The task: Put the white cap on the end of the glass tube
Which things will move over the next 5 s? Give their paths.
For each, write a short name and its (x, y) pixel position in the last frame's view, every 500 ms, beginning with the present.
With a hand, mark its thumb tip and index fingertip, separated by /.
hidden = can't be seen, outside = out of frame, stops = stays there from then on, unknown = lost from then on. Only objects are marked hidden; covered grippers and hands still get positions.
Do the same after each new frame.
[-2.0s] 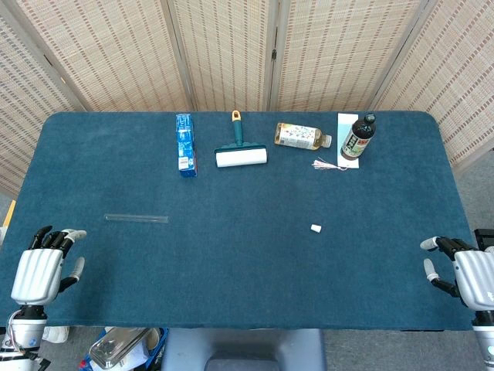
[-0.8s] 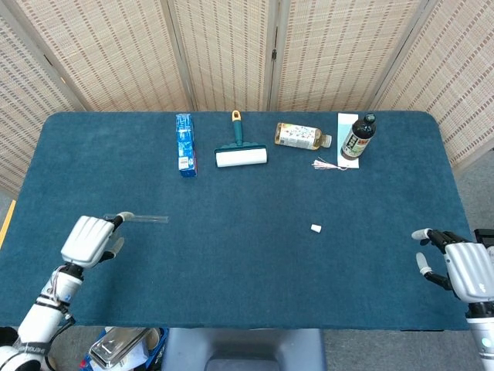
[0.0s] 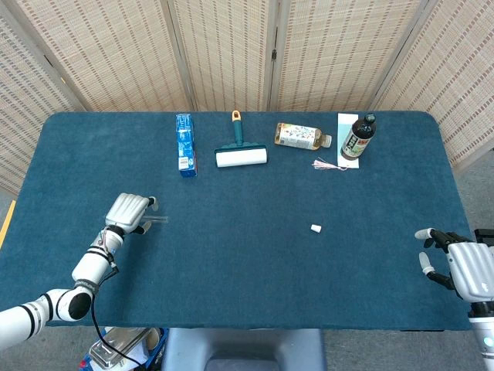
clear glass tube: (137, 219) (137, 219) (137, 219) (136, 219) (134, 218) (138, 214) (143, 214) (149, 221) (153, 227) (152, 230) (151, 231)
left robot hand: (150, 223)/(156, 209) (149, 224)/(149, 212) (144, 223)/(146, 213) (144, 223)/(146, 213) (143, 222)/(143, 213) (148, 218)/(148, 209) (154, 219)/(154, 210) (159, 227)/(160, 217) (162, 233)/(164, 223) (161, 236)/(163, 226) (161, 237)/(162, 227)
right robot hand: (422, 254)/(416, 235) (422, 254)/(415, 235) (422, 254)/(416, 235) (423, 254)/(417, 235) (422, 254)/(416, 234) (423, 249)/(412, 232) (409, 240)/(391, 229) (372, 236)/(358, 231) (344, 233)/(334, 232) (328, 229)/(319, 228) (322, 225)/(311, 223)

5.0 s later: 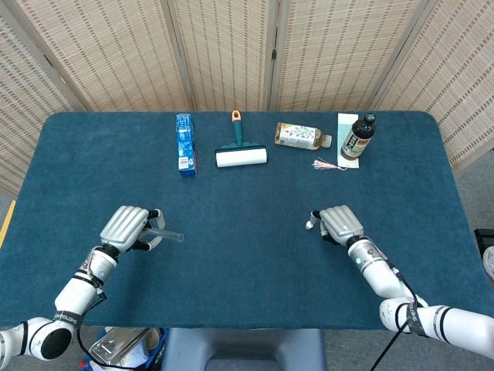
clear glass tube: (151, 231) (152, 232) (155, 233) (156, 234) (154, 236) (153, 237) (152, 237) (151, 237) (151, 236) (164, 220) (194, 209)
small white cap: (310, 225) (310, 225) (310, 225) (310, 225) (310, 225) (310, 225) (310, 225) (310, 225) (308, 223) (303, 206) (283, 202)
left robot hand: (161, 237)/(162, 227) (161, 238)/(163, 228) (164, 240)/(166, 229) (165, 240)/(166, 231) (163, 242)/(165, 232) (162, 243)/(164, 233) (161, 243)/(163, 233) (160, 243)/(161, 233) (160, 242)/(161, 232) (174, 225)/(174, 215) (201, 213)/(202, 203)
right robot hand: (322, 225)/(311, 223) (334, 216)/(323, 208) (330, 231)/(323, 204) (323, 228)/(317, 209) (318, 232)/(313, 216) (313, 231)/(310, 220) (310, 230)/(307, 219) (309, 229)/(306, 219) (306, 226)/(306, 217) (304, 210)/(301, 200) (285, 207)/(279, 196)

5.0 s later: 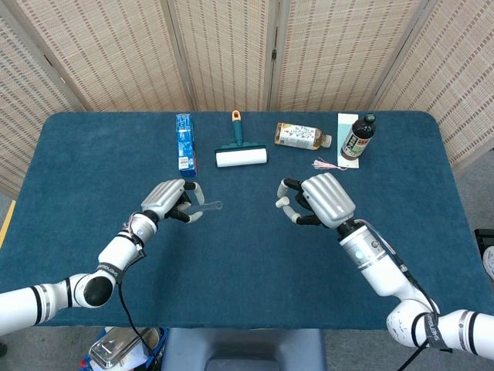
clear glass tube: (194, 209) (209, 209) (220, 212) (223, 213) (223, 213) (225, 213) (227, 213) (226, 213) (225, 213) (222, 213) (211, 212)
small white cap: (283, 202) (265, 201) (256, 202) (254, 203) (253, 204) (251, 205) (248, 205) (246, 206) (246, 206) (247, 206) (238, 208)
left robot hand: (201, 213)/(202, 203) (216, 213)/(217, 203) (226, 216)/(227, 206) (229, 217)/(230, 207) (230, 217)/(230, 207) (232, 218)/(232, 207) (234, 218)/(234, 208) (233, 218)/(233, 208) (232, 219)/(232, 208) (230, 218)/(230, 207) (220, 217)/(220, 207)
right robot hand: (285, 207)/(279, 196) (268, 206)/(262, 195) (258, 207)/(253, 196) (257, 208)/(251, 198) (256, 209)/(250, 198) (253, 209)/(247, 198) (251, 210)/(245, 199) (249, 211)/(243, 201) (249, 213)/(243, 201) (251, 222)/(245, 201) (260, 219)/(249, 189)

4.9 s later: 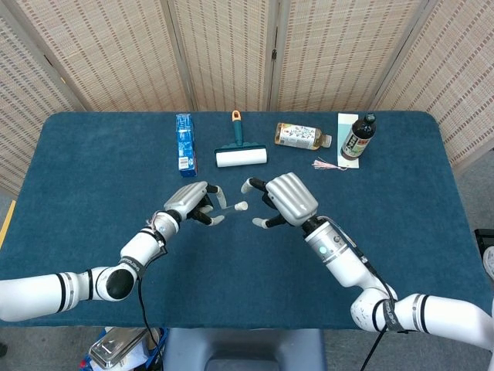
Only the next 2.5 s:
clear glass tube: (215, 212) (196, 211) (191, 212) (194, 215) stops
small white cap: (241, 206) (225, 214) (220, 219) (224, 223) stops
left robot hand: (224, 217)/(224, 207) (203, 217)/(205, 208) (196, 219)/(199, 209) (201, 222)/(205, 211) (202, 223)/(207, 212) (190, 211)/(195, 198)
right robot hand: (254, 220)/(243, 192) (282, 213)/(273, 181) (297, 210)/(290, 177) (302, 210)/(295, 178) (304, 210)/(297, 177) (329, 208)/(324, 175)

